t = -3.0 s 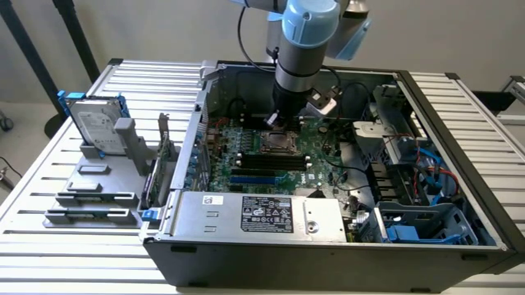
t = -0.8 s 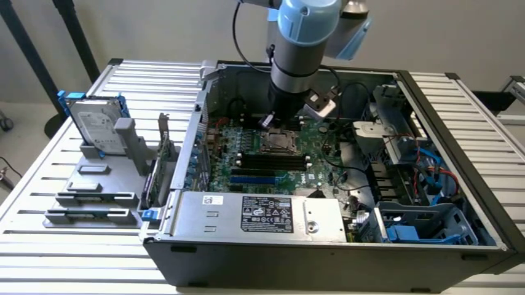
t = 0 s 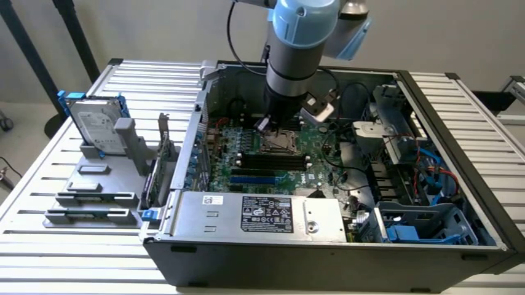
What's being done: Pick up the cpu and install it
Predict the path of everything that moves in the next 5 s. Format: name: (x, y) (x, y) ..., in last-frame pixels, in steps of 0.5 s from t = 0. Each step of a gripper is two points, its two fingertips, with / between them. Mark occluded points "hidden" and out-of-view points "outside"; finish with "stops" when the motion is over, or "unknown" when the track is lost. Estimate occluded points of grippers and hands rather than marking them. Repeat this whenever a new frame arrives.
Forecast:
gripper: (275, 134)/(276, 134) (274, 135)/(274, 135) (273, 136)/(274, 136) (272, 137)/(273, 137) (269, 137)/(270, 137) (266, 137)/(266, 137) stops

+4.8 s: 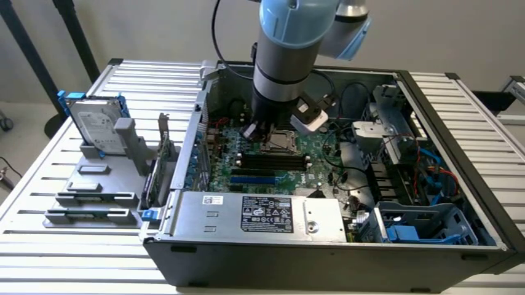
gripper: (265, 140)/(265, 140) (265, 143)/(265, 142) (263, 144)/(264, 144) (262, 144)/(262, 144) (261, 144)/(261, 144) (260, 146)/(260, 145) (259, 147)/(259, 146) stops

